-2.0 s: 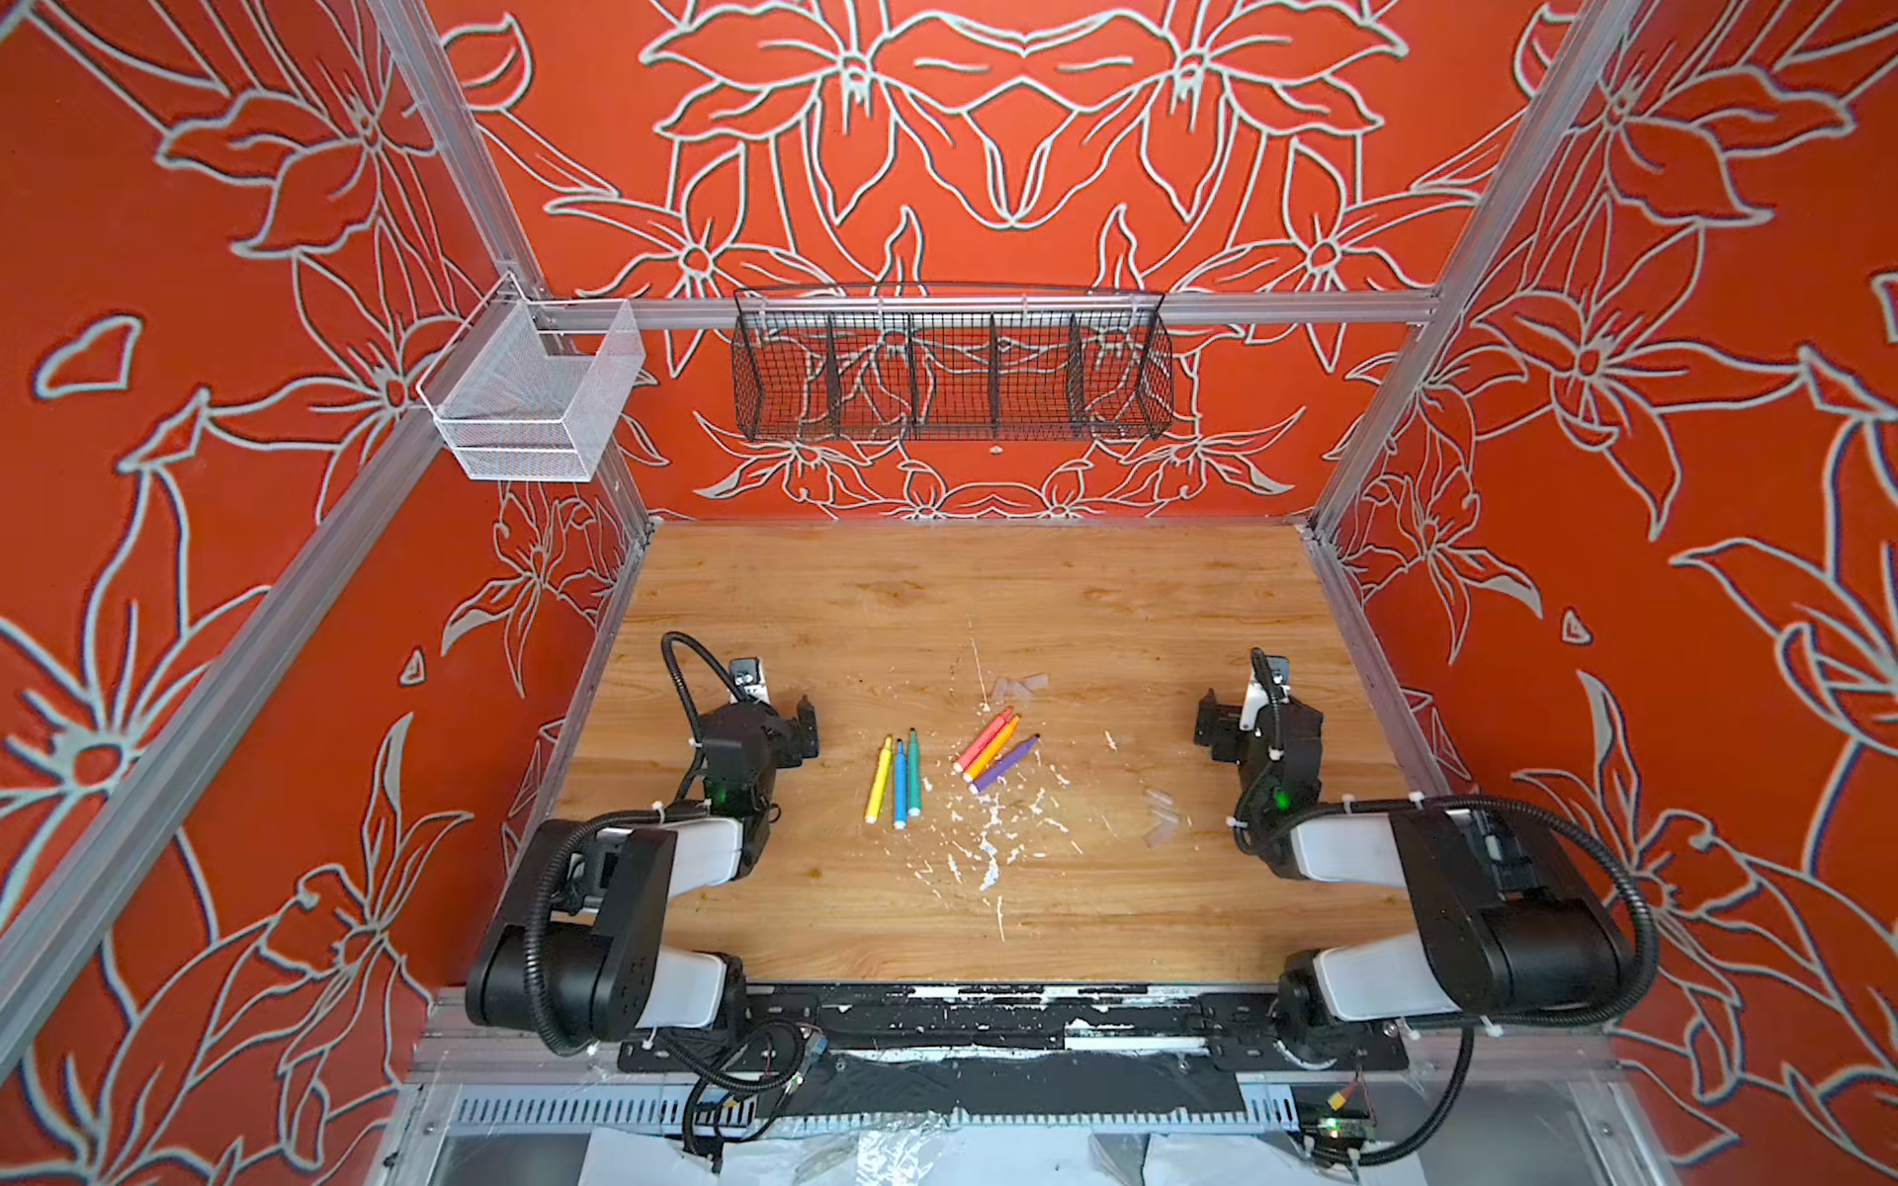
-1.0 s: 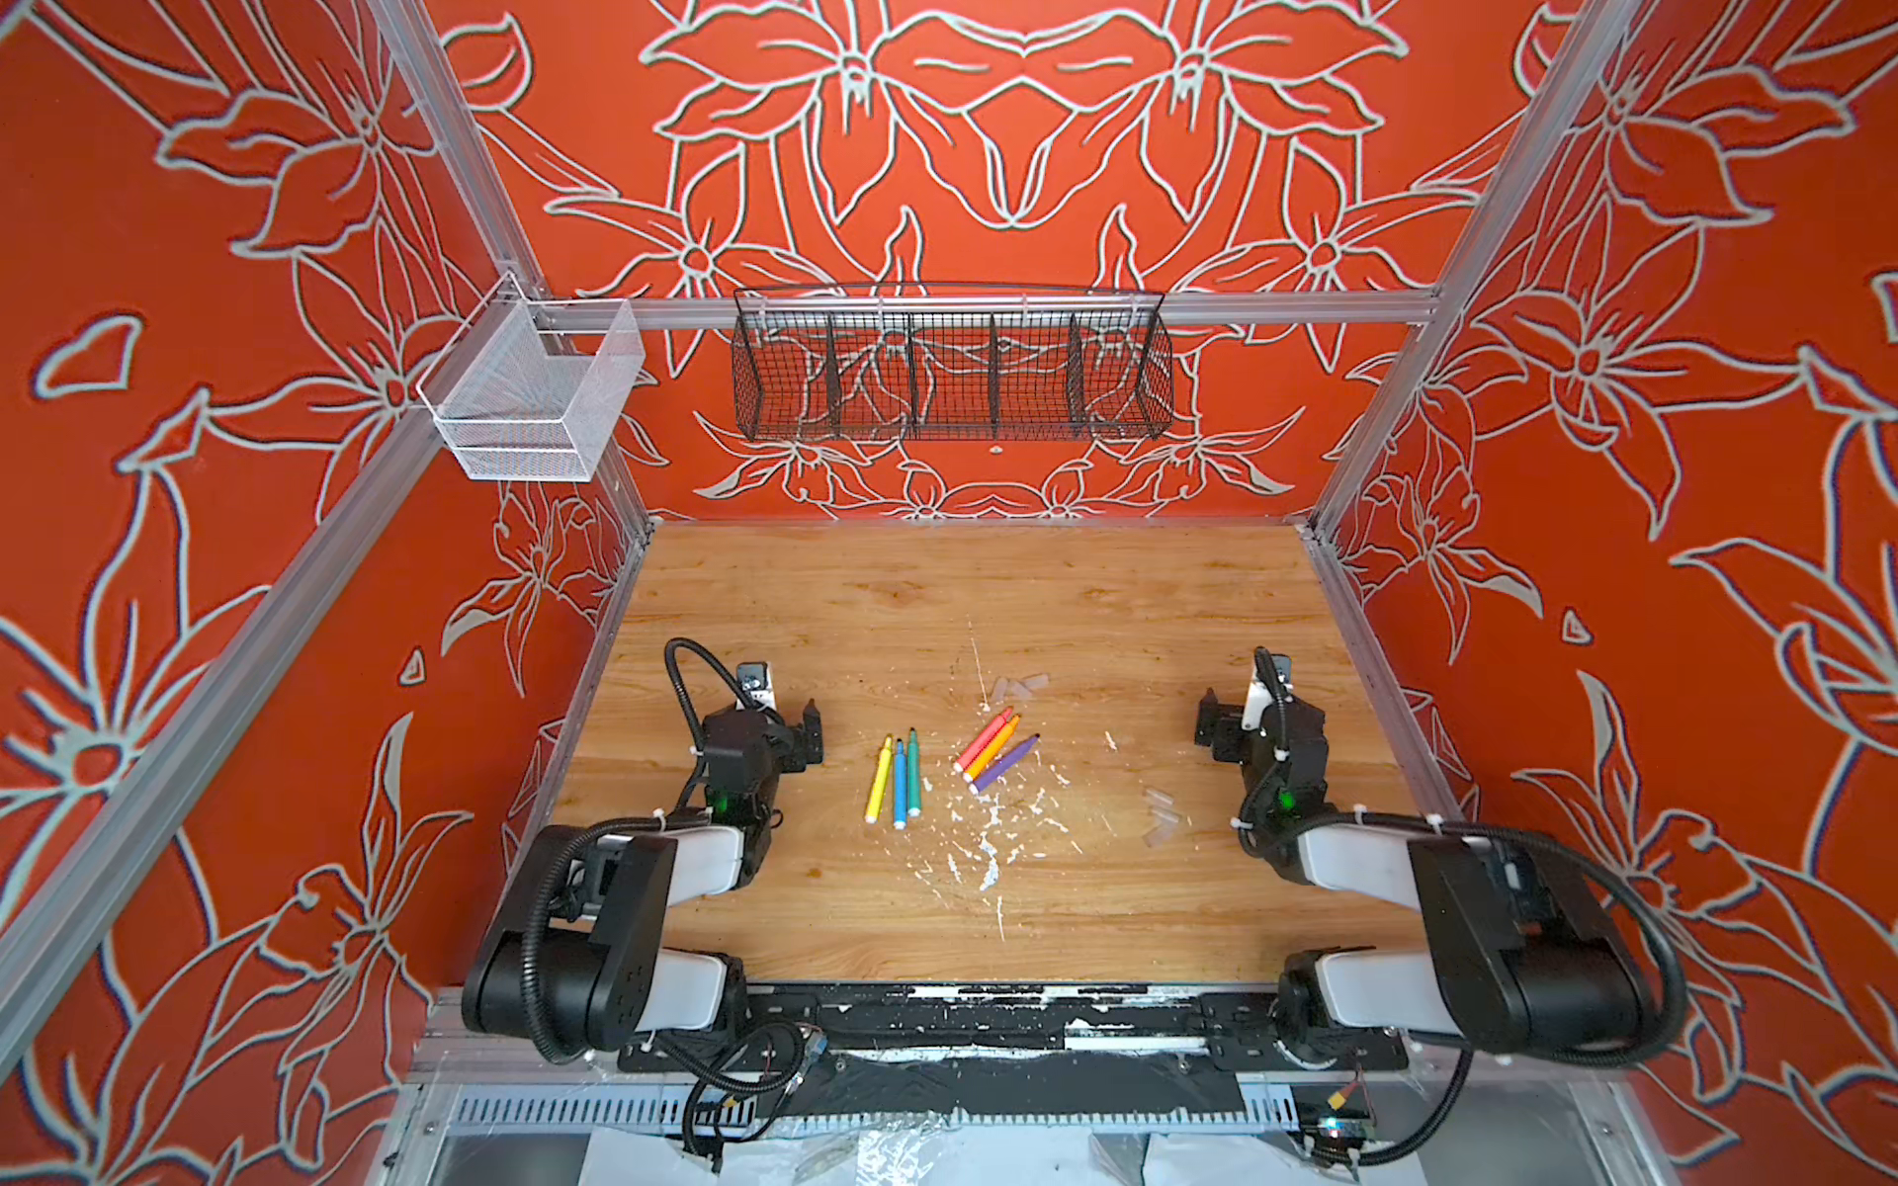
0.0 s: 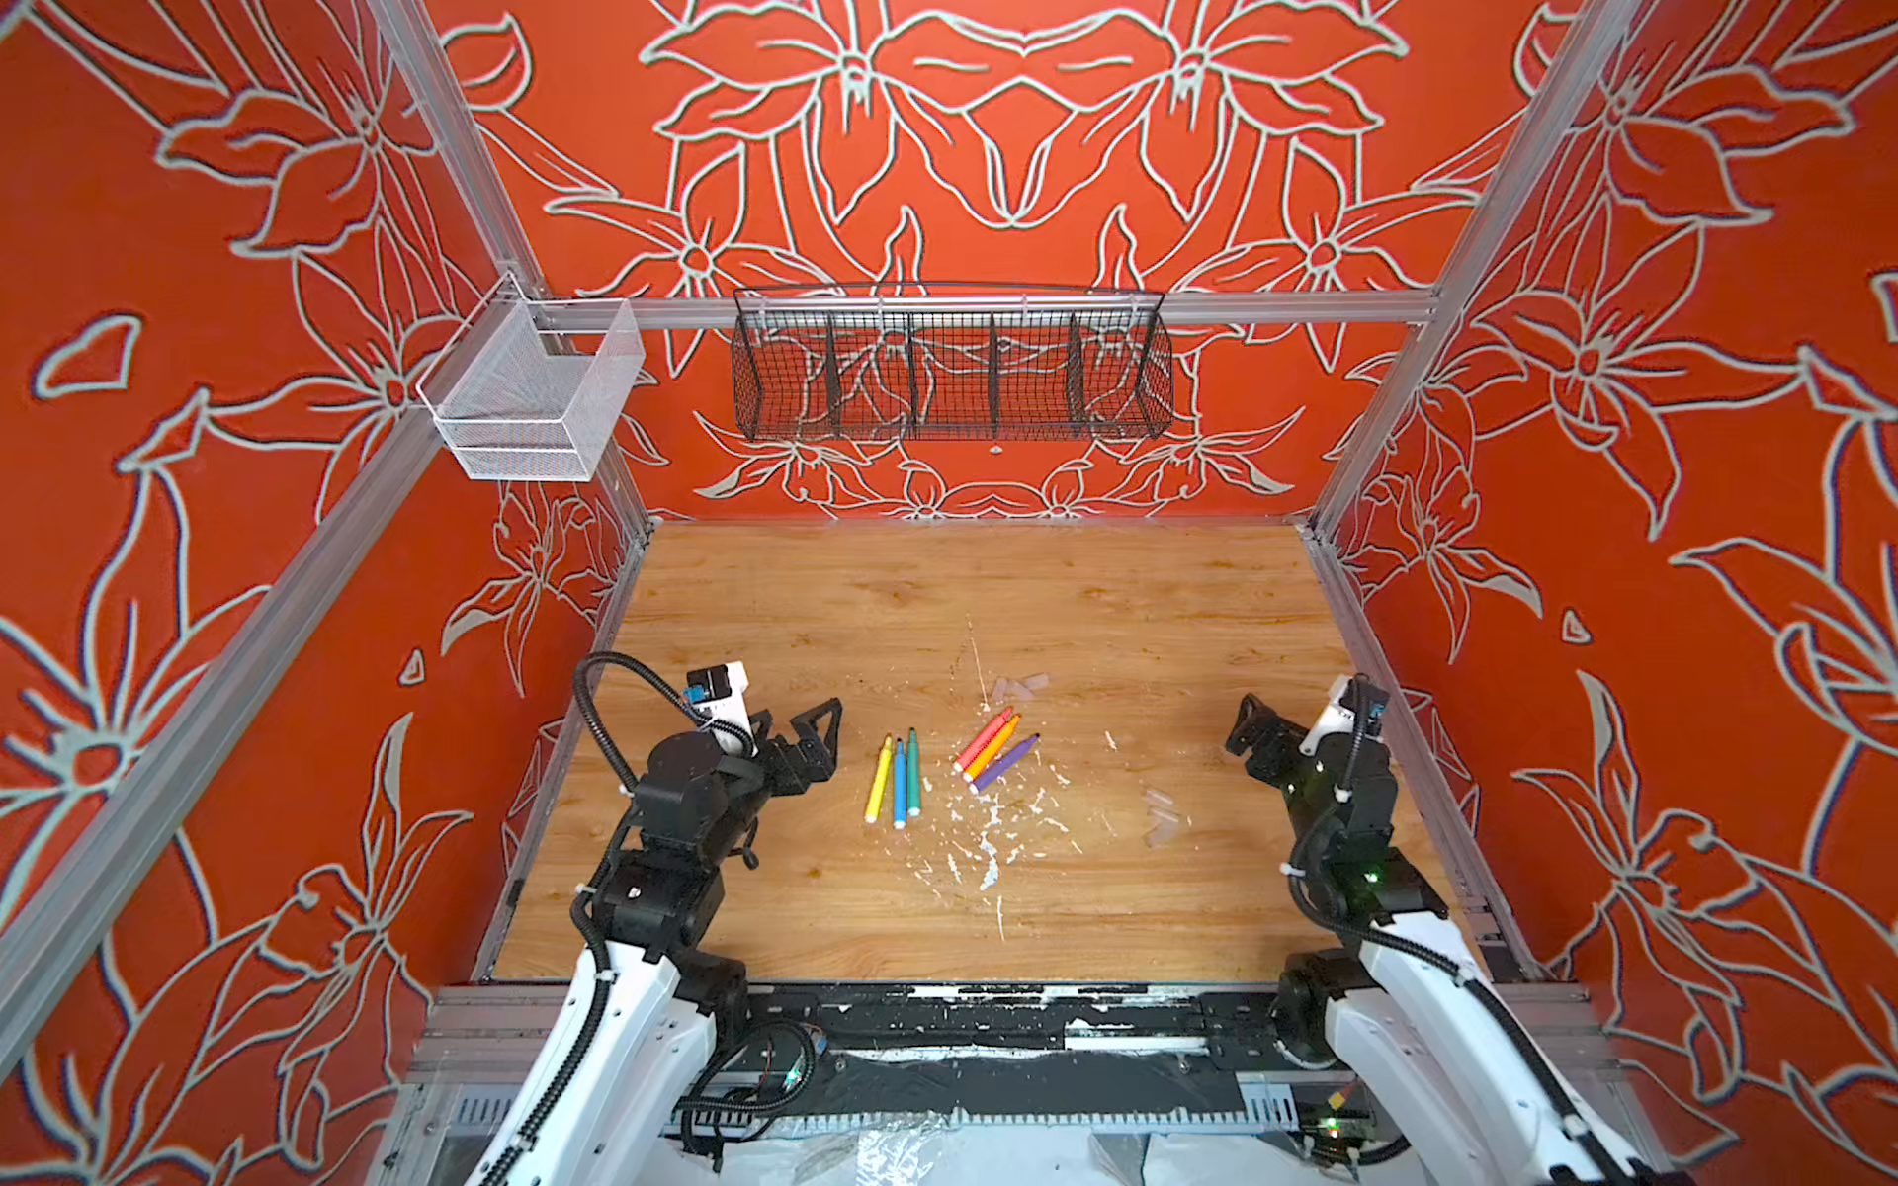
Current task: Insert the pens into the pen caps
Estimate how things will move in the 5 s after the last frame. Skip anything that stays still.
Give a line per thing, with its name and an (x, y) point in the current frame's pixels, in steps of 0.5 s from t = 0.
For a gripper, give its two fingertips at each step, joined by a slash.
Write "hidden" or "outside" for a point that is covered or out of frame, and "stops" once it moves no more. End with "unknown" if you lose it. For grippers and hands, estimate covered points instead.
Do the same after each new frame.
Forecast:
purple pen: (1005, 762) (1005, 762) (1005, 762) hidden hidden hidden hidden hidden (1085, 667) stops
left gripper: (830, 700)/(839, 709) (931, 744)/(940, 753) (972, 773)/(989, 789) (991, 766)/(1019, 788) (993, 762)/(1023, 786) (993, 764)/(1017, 784) (1014, 751)/(1029, 763) (1054, 711)/(1069, 723) (1065, 685)/(1077, 697) stops
right gripper: (1240, 706)/(1252, 694) (1237, 723)/(1249, 712) (1228, 730)/(1237, 718) (1227, 725)/(1237, 713) (1231, 720)/(1243, 709) (1231, 720)/(1243, 709) (1233, 720)/(1245, 708) (1241, 707)/(1253, 695) (1252, 629)/(1263, 617) (1162, 643)/(1172, 632) (1123, 646)/(1132, 635)

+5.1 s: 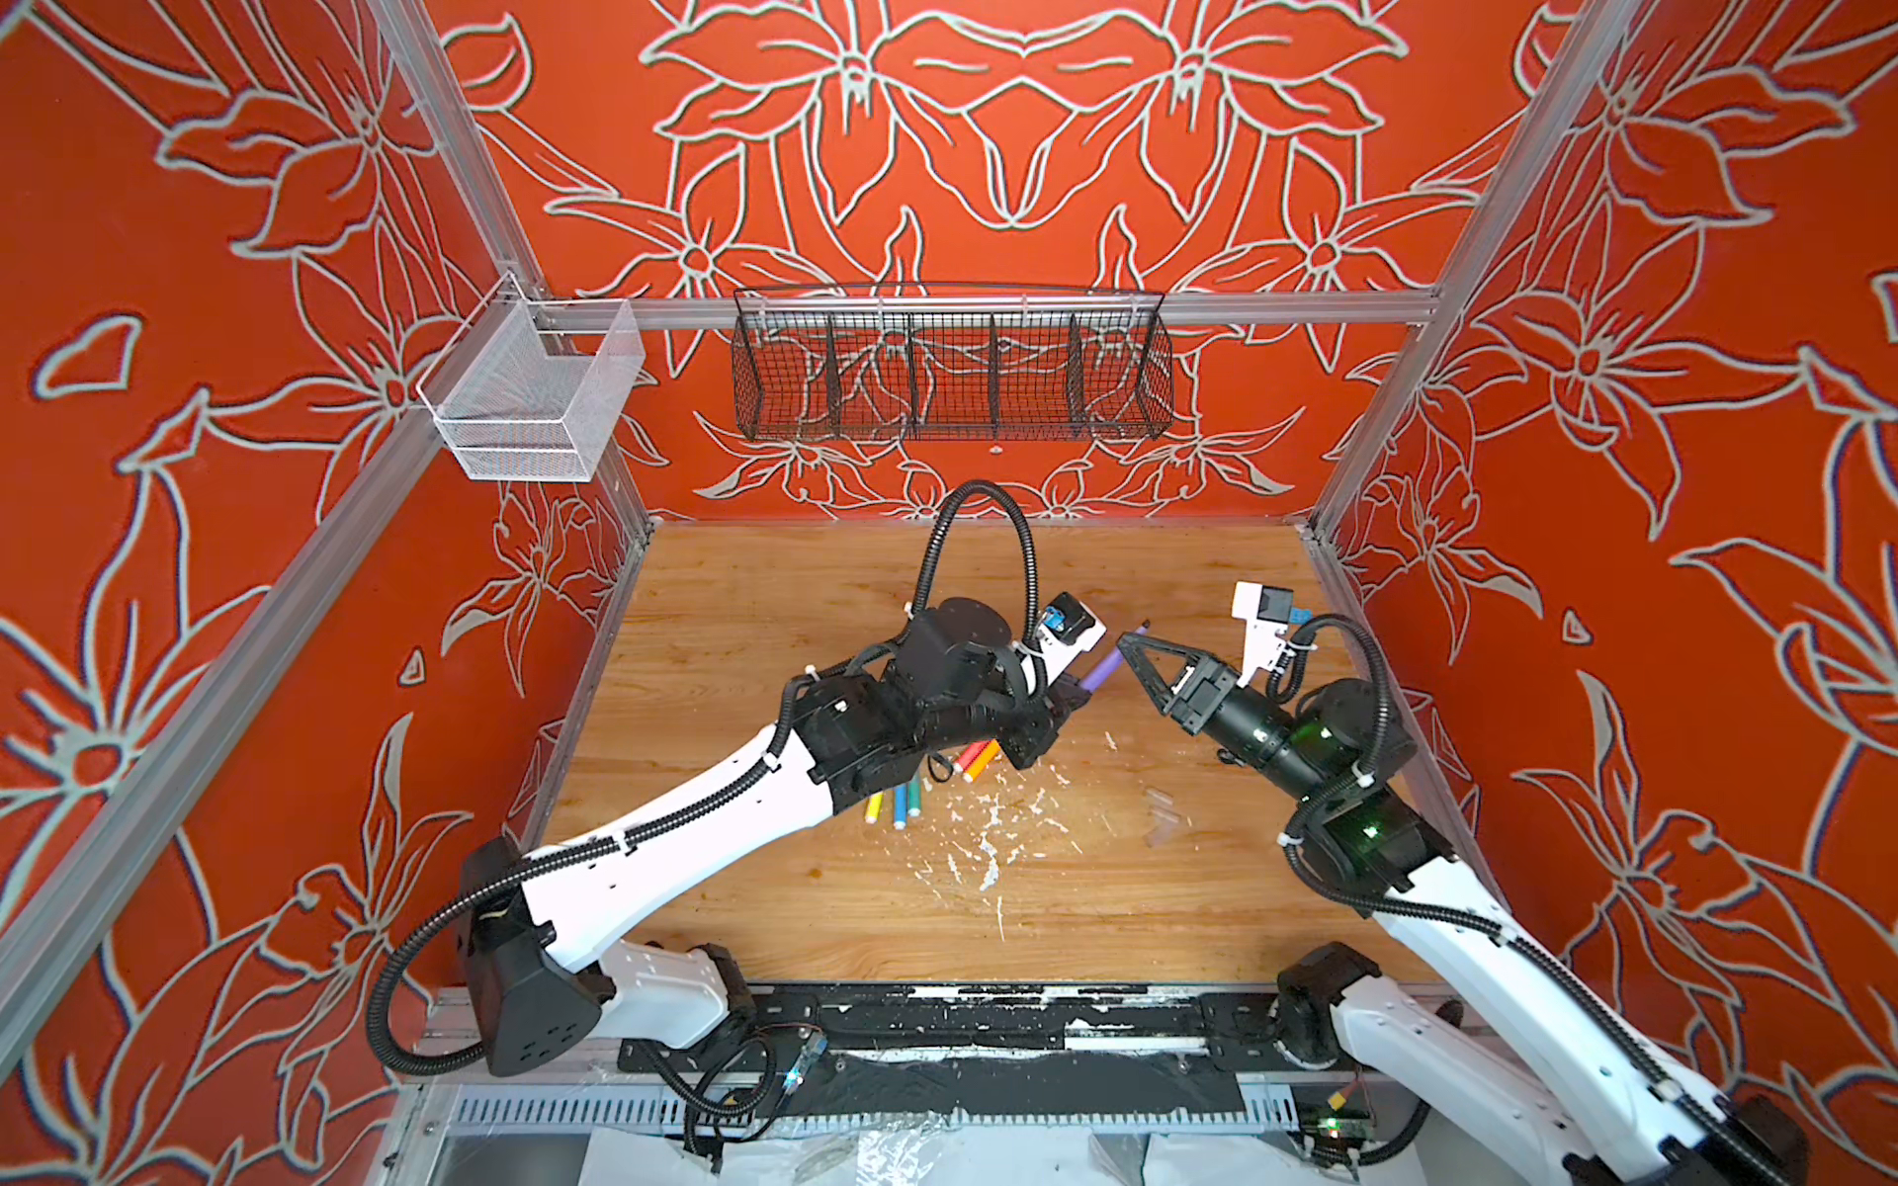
purple pen: (1097, 673) (1092, 677) (1081, 679) (1072, 675) (1031, 648) (937, 591) (909, 584) stops
left gripper: (1077, 685)/(1088, 697) (1072, 688)/(1084, 700) (1066, 690)/(1078, 702) (1058, 685)/(1070, 696) (1020, 661)/(1036, 668) (928, 611)/(952, 611) (900, 601)/(927, 601) stops
right gripper: (1118, 646)/(1127, 635) (1091, 659)/(1100, 648) (1078, 665)/(1087, 653) (1077, 664)/(1086, 652) (1100, 649)/(1109, 636) (1074, 651)/(1084, 636) (1012, 664)/(1026, 652) (991, 653)/(1016, 653) (996, 661)/(1028, 661) (996, 675)/(1030, 677) (999, 690)/(1031, 694)

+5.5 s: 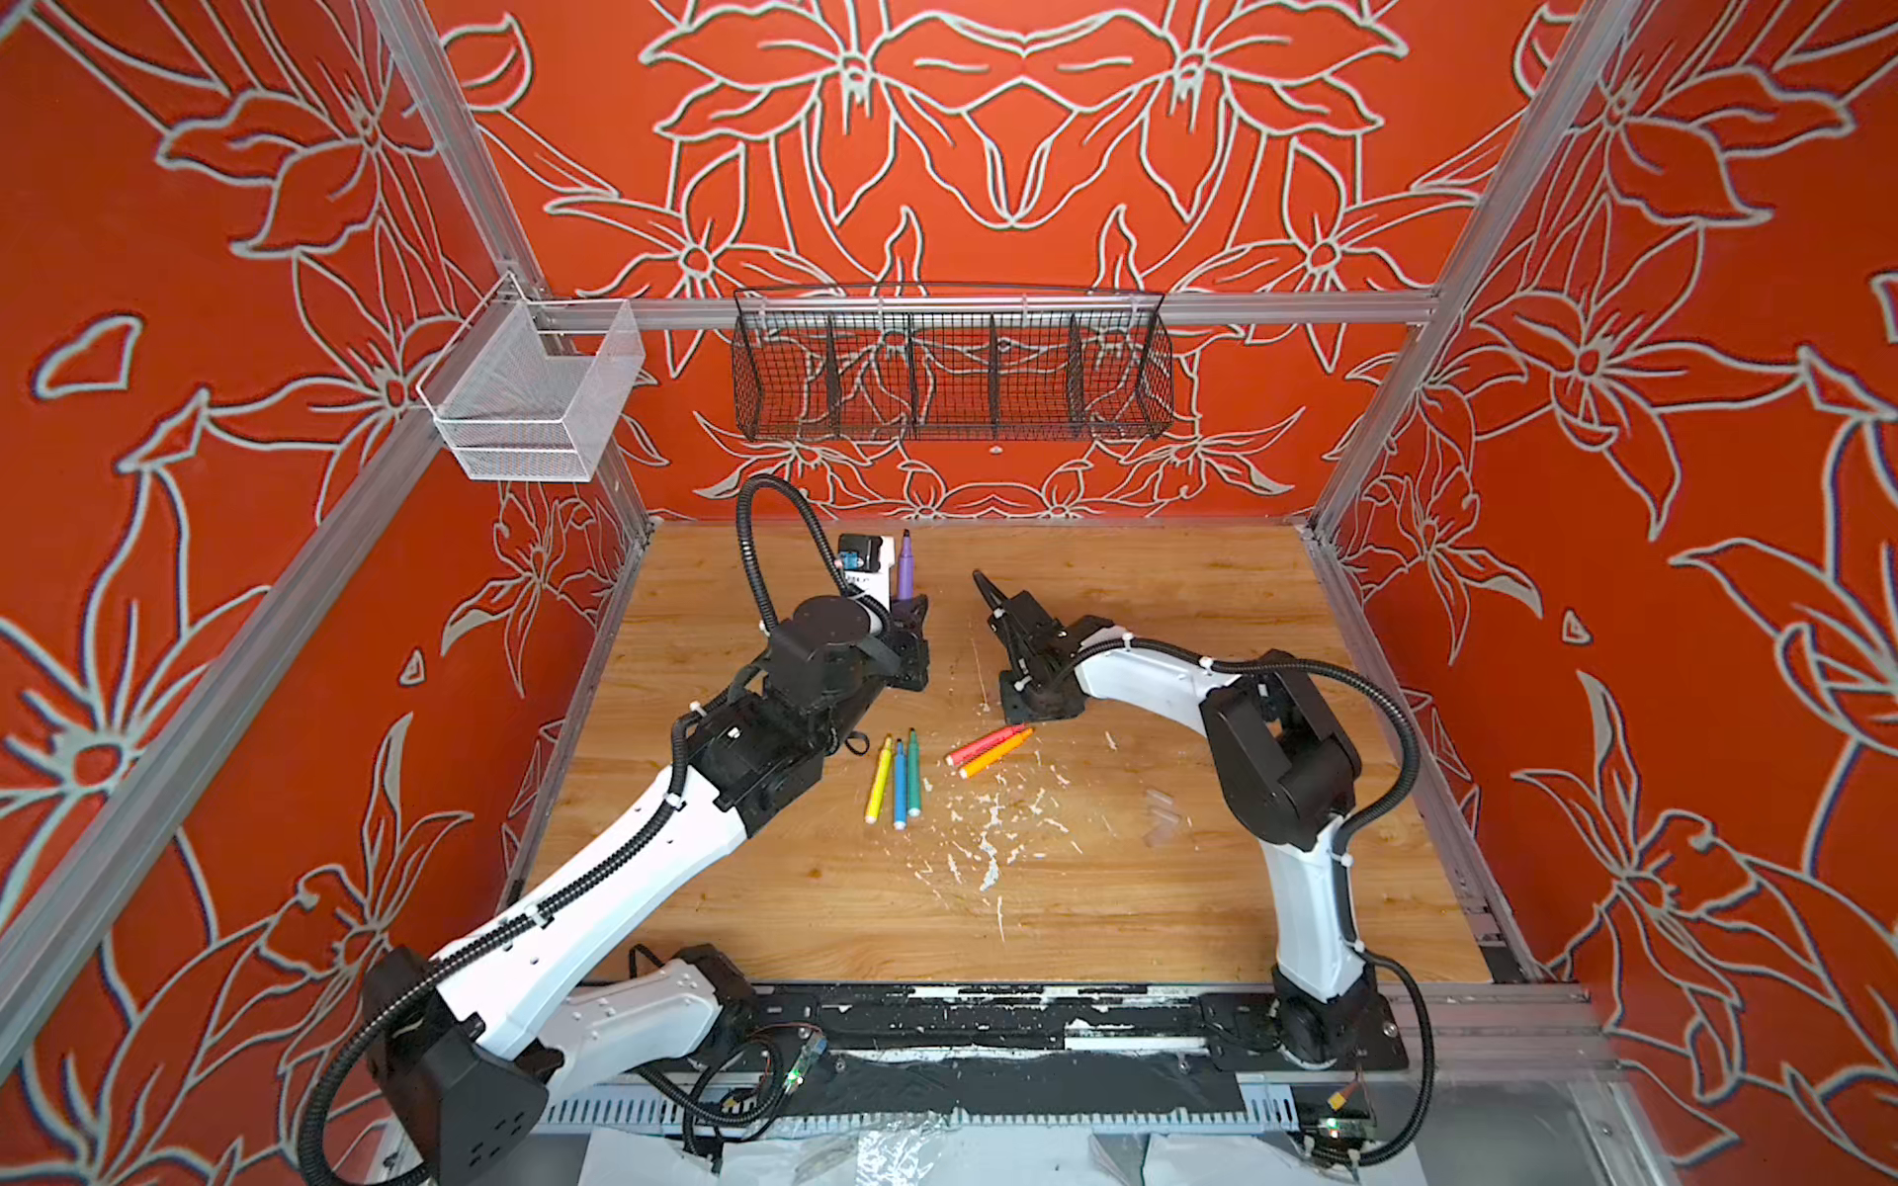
purple pen: (905, 581) (905, 581) (924, 598) (940, 609) (957, 622) (977, 635) (993, 644) (1001, 649) stops
clear pen cap: hidden hidden hidden hidden hidden hidden (1097, 587) (1076, 580) (1052, 583) stops
left gripper: (896, 599)/(922, 599) (899, 599)/(925, 599) (915, 615)/(942, 615) (931, 625)/(958, 625) (948, 636)/(977, 640) (968, 646)/(997, 654) (984, 656)/(1014, 667) stops
right gripper: (1002, 706)/(1032, 712) (1014, 715)/(1035, 718) (1010, 706)/(1025, 709) (1007, 703)/(1022, 706) (1033, 692)/(1046, 690) (1067, 653)/(1079, 645) (1085, 606)/(1097, 594) (1069, 586)/(1081, 575) (1048, 589)/(1060, 577) stops

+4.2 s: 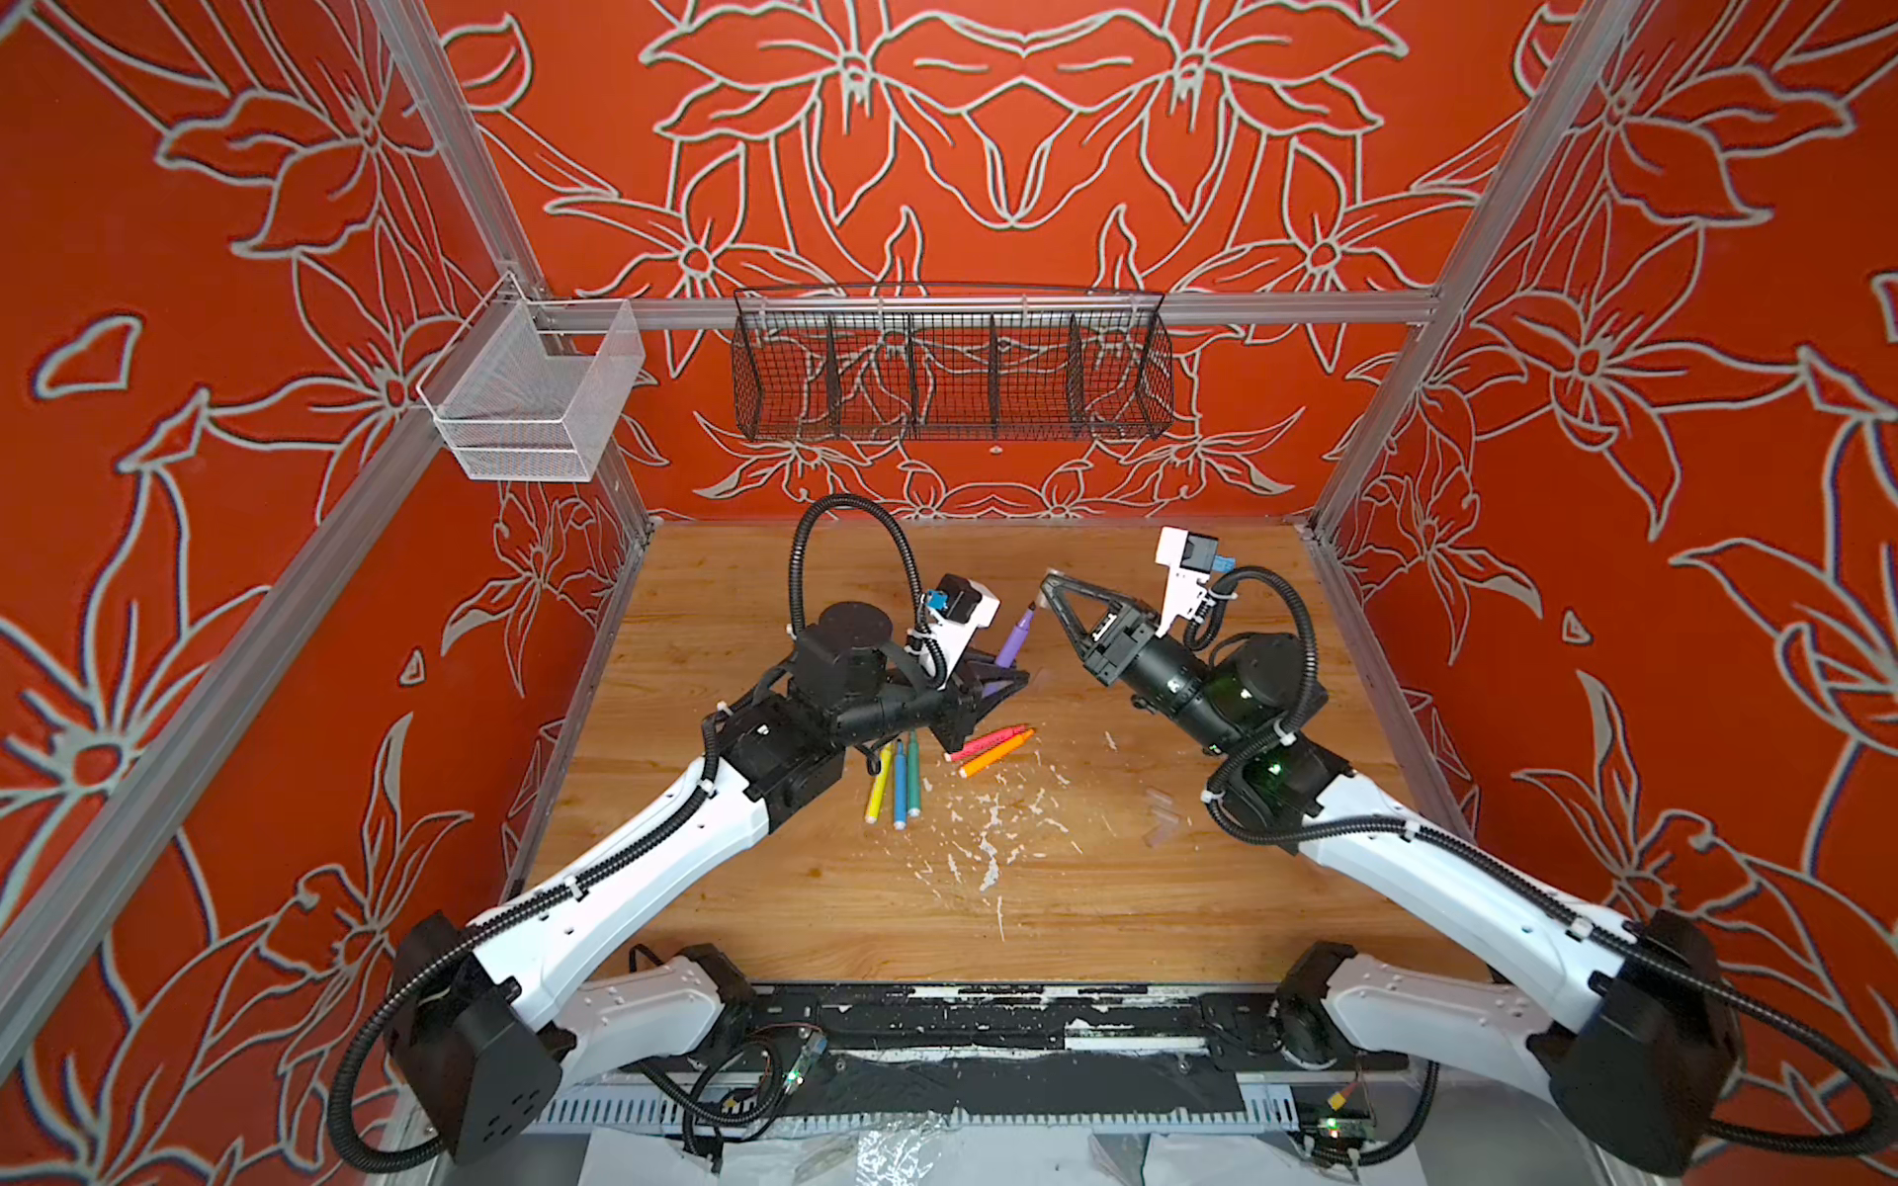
purple pen: (1008, 652) (1008, 652) (1008, 652) (1006, 652) (1007, 650) (1022, 682) (1035, 719) (1033, 720) (1022, 719) (1023, 718) (1012, 731)
clear pen cap: (1047, 584) (1047, 584) (1045, 584) (1032, 594) (1029, 602) (1048, 640) (1066, 682) (1062, 683) (1050, 680) (1050, 681) (1039, 694)
left gripper: (996, 664)/(1026, 676) (996, 664)/(1026, 676) (996, 664)/(1026, 676) (996, 664)/(1024, 676) (996, 666)/(1023, 678) (1011, 694)/(1038, 706) (1026, 724)/(1053, 736) (1024, 726)/(1050, 738) (1013, 724)/(1042, 736) (1014, 725)/(1042, 737) (1003, 738)/(1030, 752)
right gripper: (1044, 590)/(1056, 578) (1044, 590)/(1056, 578) (1041, 588)/(1053, 576) (1027, 597)/(1039, 585) (1015, 638)/(1031, 619) (1036, 658)/(1056, 636) (1054, 656)/(1071, 639) (1048, 651)/(1060, 638) (1035, 647)/(1047, 635) (1035, 646)/(1047, 635) (1024, 658)/(1036, 646)

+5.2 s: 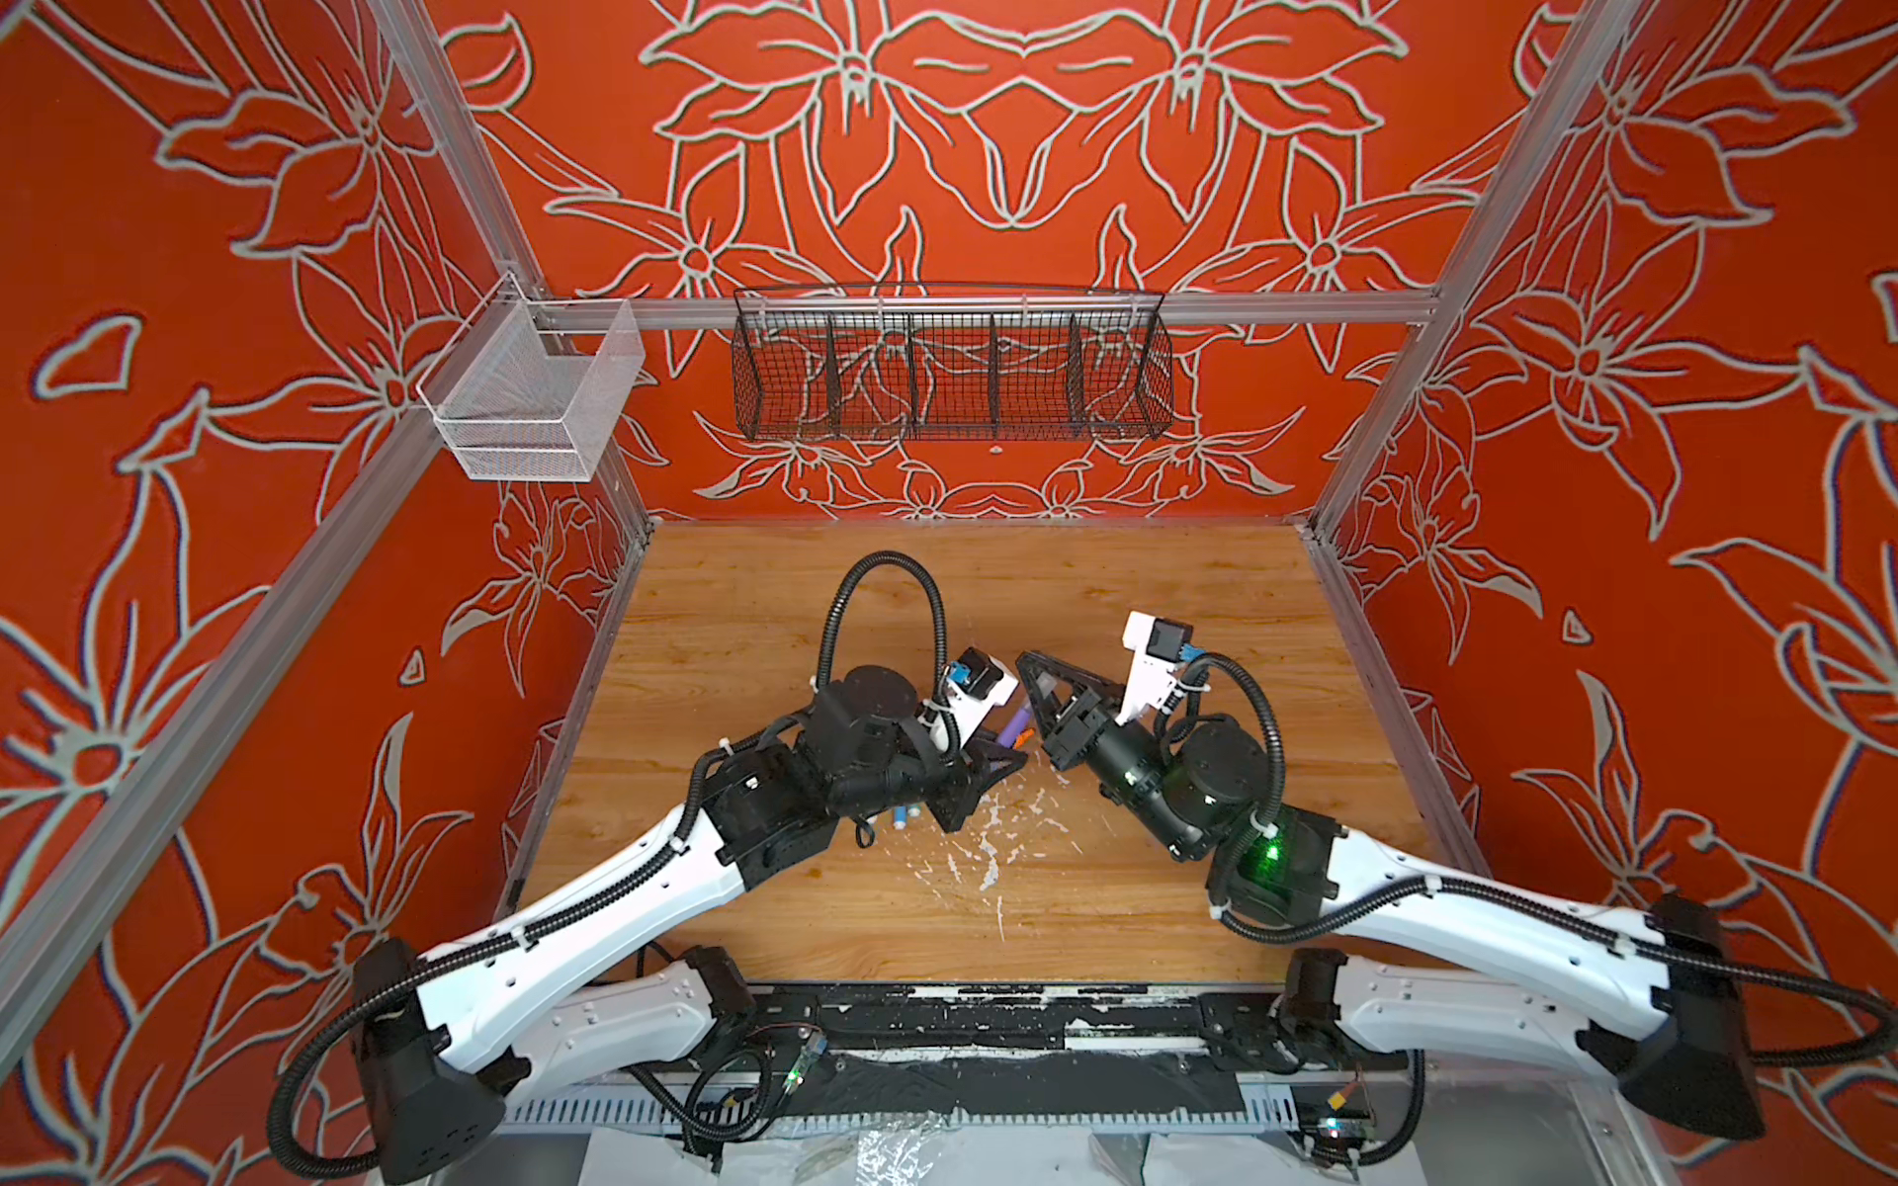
purple pen: (1005, 738) (1004, 734) (999, 729) (915, 687) hidden hidden hidden (836, 706) (838, 710) hidden hidden
clear pen cap: (1032, 700) (1030, 699) (1026, 697) (925, 652) hidden hidden hidden hidden hidden hidden hidden
left gripper: (996, 744)/(1023, 759) (995, 743)/(1022, 758) (991, 738)/(1020, 756) (907, 706)/(931, 712) (859, 695)/(880, 698) (842, 694)/(862, 697) (829, 700)/(850, 701) (826, 711)/(847, 711) (825, 719)/(857, 717) (842, 710)/(880, 711) (867, 730)/(906, 735)
right gripper: (1017, 664)/(1029, 652) (1014, 660)/(1025, 648) (1011, 655)/(1023, 643) (1061, 712)/(1107, 700) (1101, 697)/(1133, 686) (1164, 696)/(1188, 684) (1183, 697)/(1207, 685) (1190, 705)/(1214, 693) (1194, 713)/(1218, 701) stops

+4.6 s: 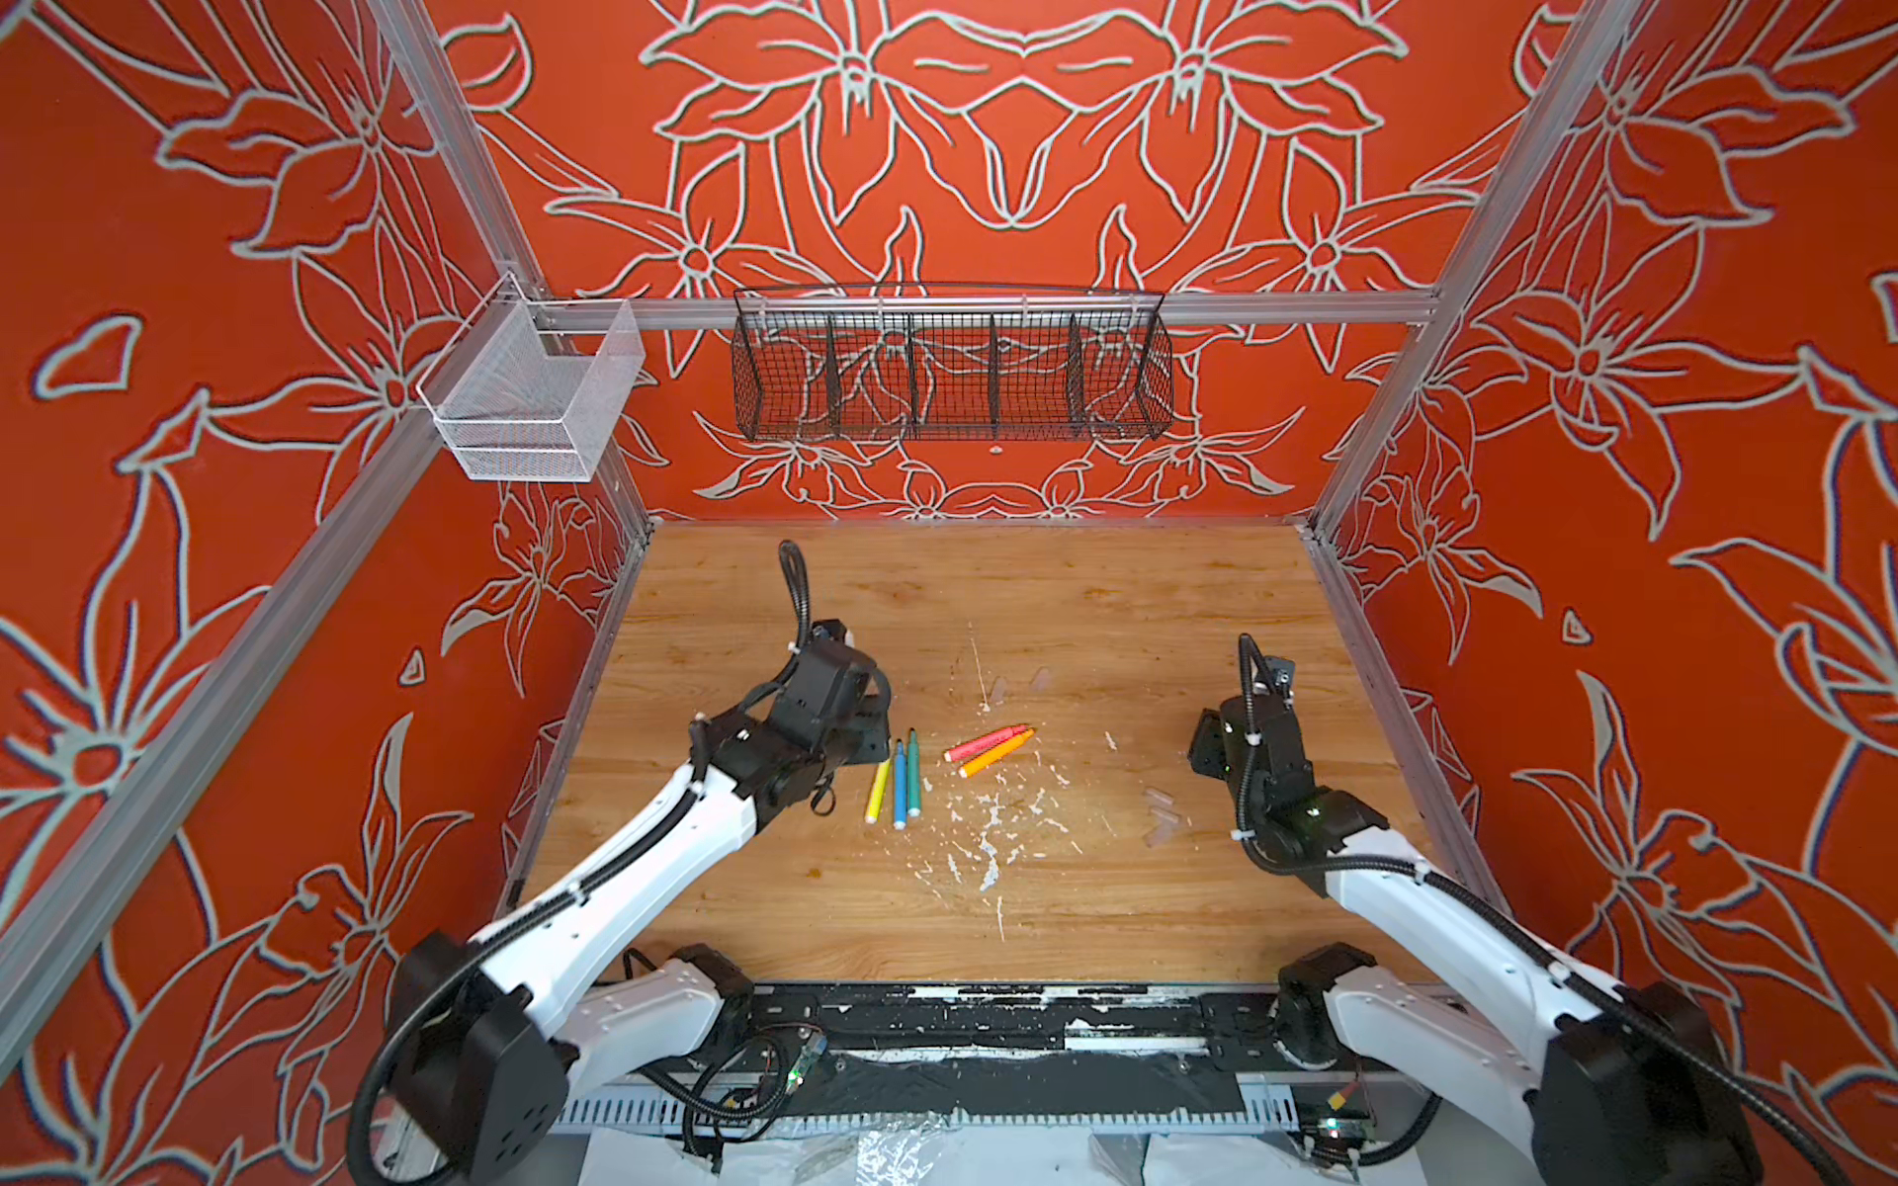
green pen: (914, 771) hidden hidden hidden hidden hidden hidden hidden (958, 623) (990, 664) (1023, 700)
left gripper: (848, 706)/(887, 709) (874, 739)/(913, 745) (901, 772)/(939, 782) (916, 789)/(954, 797) (906, 786)/(945, 793) (906, 784)/(931, 788) (920, 760)/(938, 763) (935, 702)/(953, 706) (946, 632)/(964, 638) (975, 669)/(996, 681) (1008, 703)/(1026, 715)
right gripper: (1198, 718)/(1222, 706) (1199, 726)/(1223, 714) (1200, 733)/(1224, 722) (1201, 738)/(1225, 726) (1201, 738)/(1225, 726) (1201, 738)/(1225, 726) (1199, 737)/(1223, 725) (1179, 719)/(1204, 708) (1147, 691)/(1174, 682) (1023, 697)/(1049, 685) (1023, 703)/(1041, 691)

